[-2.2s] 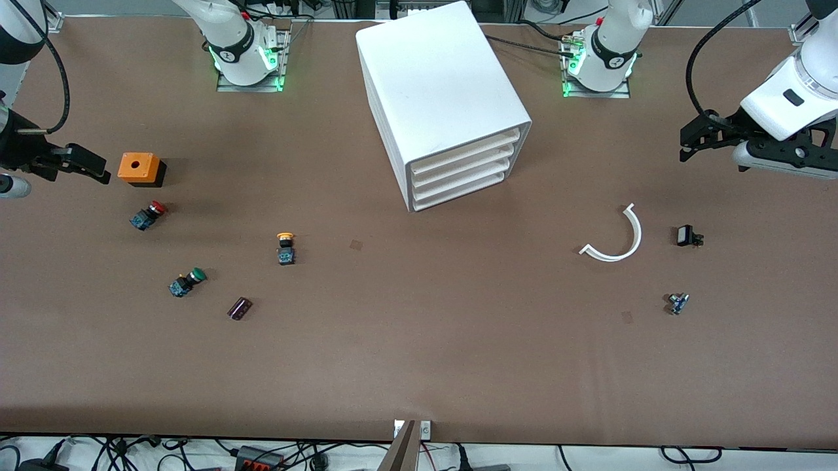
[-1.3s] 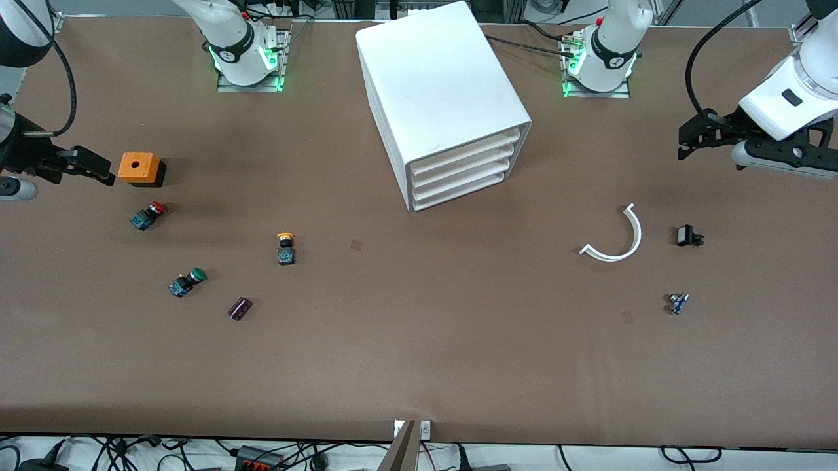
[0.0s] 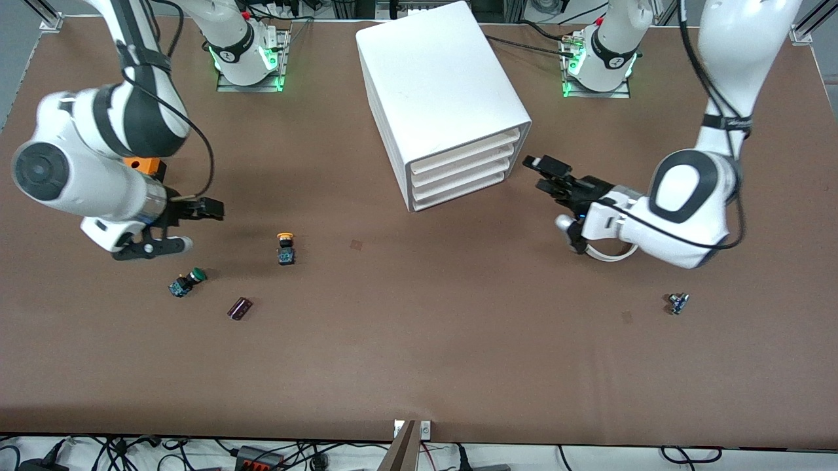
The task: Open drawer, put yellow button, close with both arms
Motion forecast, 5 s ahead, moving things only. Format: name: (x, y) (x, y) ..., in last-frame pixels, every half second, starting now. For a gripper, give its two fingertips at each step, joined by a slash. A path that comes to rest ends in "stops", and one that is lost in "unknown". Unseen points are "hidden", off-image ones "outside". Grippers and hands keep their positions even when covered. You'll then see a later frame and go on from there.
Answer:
yellow push button: (285, 249) (285, 249) (285, 249) (285, 249) (286, 250) (284, 263) (283, 271) (402, 220) (432, 203) (463, 190) (471, 185)
white drawer: (448, 103) (448, 103) (448, 103) (448, 103) (448, 103) (457, 127) (467, 152) (470, 160) stops
robot's left gripper: (525, 161)/(537, 182) (503, 159)/(505, 177) (490, 145)/(489, 157) (485, 143)/(485, 151) (483, 141)/(483, 145) (489, 153)/(489, 156) (511, 191)/(511, 195) (529, 191)/(532, 207) (585, 199)/(613, 212) (628, 233)/(669, 242) (637, 251)/(679, 253)
robot's right gripper: (177, 222)/(218, 217) (234, 243)/(270, 235) (253, 255)/(287, 248) (269, 256)/(301, 249) (278, 255)/(293, 252) (277, 279)/(293, 275) (283, 280)/(301, 274) (357, 245)/(376, 239) (416, 213)/(435, 206) (459, 194)/(477, 188) (463, 192)/(481, 186)

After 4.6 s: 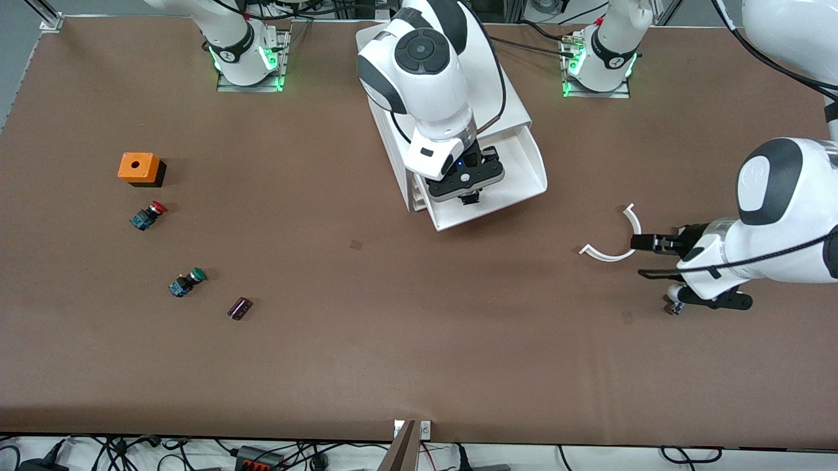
yellow push button: (469, 188) (472, 184) (474, 181) (475, 180) (474, 178) (474, 178) (474, 178) (471, 172) (464, 156) (458, 145) hidden
white drawer: (470, 160) (470, 160) (470, 160) (470, 160) (470, 160) (470, 160) (470, 160) (468, 153) (461, 136) (455, 122) (451, 113)
robot's left gripper: (633, 244)/(674, 249) (637, 251)/(679, 253) (635, 252)/(676, 252) (631, 252)/(673, 251) (596, 261)/(635, 257) (524, 258)/(560, 245) (490, 234)/(526, 223) (478, 214)/(512, 203) (463, 200)/(497, 188) (460, 184)/(494, 173) (454, 167)/(490, 158)
robot's right gripper: (459, 195)/(477, 189) (464, 192)/(481, 186) (464, 186)/(481, 180) (454, 191)/(490, 180) (413, 204)/(459, 197) (293, 247)/(342, 247) (225, 256)/(273, 263) (180, 254)/(228, 262) (104, 247)/(151, 258) (33, 233)/(84, 242) (19, 215)/(73, 219)

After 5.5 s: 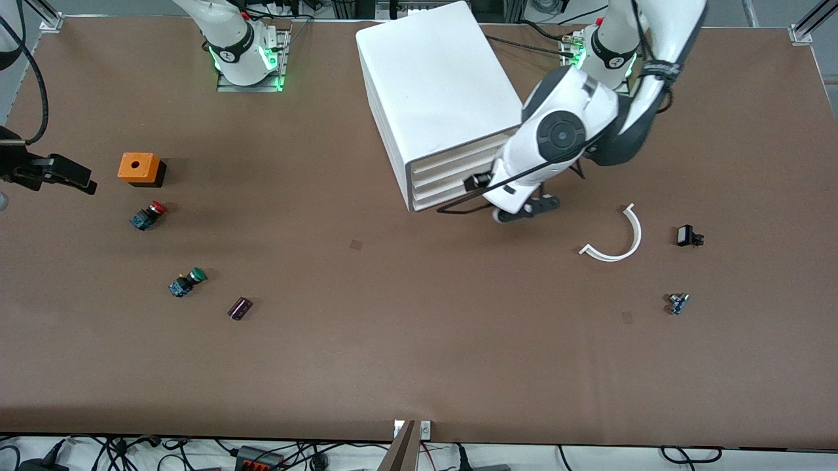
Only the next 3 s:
robot's left gripper: (474, 187)/(511, 178) (554, 221)/(598, 220) (671, 201)/(726, 212) (673, 172)/(728, 183) (671, 173)/(724, 182) stops

